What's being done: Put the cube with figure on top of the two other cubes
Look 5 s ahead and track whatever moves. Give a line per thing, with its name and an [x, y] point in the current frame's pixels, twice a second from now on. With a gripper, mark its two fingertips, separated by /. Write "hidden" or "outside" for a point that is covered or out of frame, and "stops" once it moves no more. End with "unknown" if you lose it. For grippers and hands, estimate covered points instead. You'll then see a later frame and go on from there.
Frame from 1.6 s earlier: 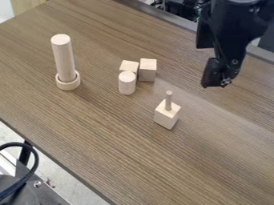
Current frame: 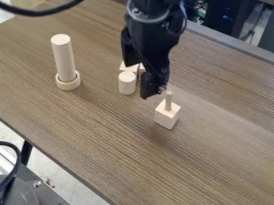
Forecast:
wooden cube with peg: [167, 112] [167, 112] [167, 112] [167, 112] [167, 112] [167, 112] [167, 107] [166, 93] [159, 71] [144, 54] [140, 53]
black robot gripper: [127, 66]/[144, 98] [134, 84]/[159, 111] [141, 96]/[168, 120] [146, 100]/[172, 124] [147, 101]/[174, 124] [148, 103]/[175, 125] [149, 103]/[173, 123] [152, 93]/[172, 109] [147, 74]/[166, 87] [132, 57]/[151, 68] [128, 56]/[147, 67]

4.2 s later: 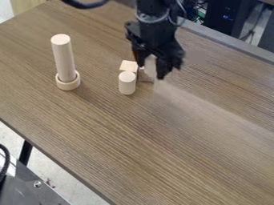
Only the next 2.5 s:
wooden cube with peg: [153, 64] [141, 51] [140, 54] [138, 56] stops
black robot gripper: [141, 67]/[160, 79] [129, 54]/[148, 65] [128, 58]/[146, 68] [126, 60]/[144, 70] [122, 59]/[144, 71] [119, 58]/[144, 72]

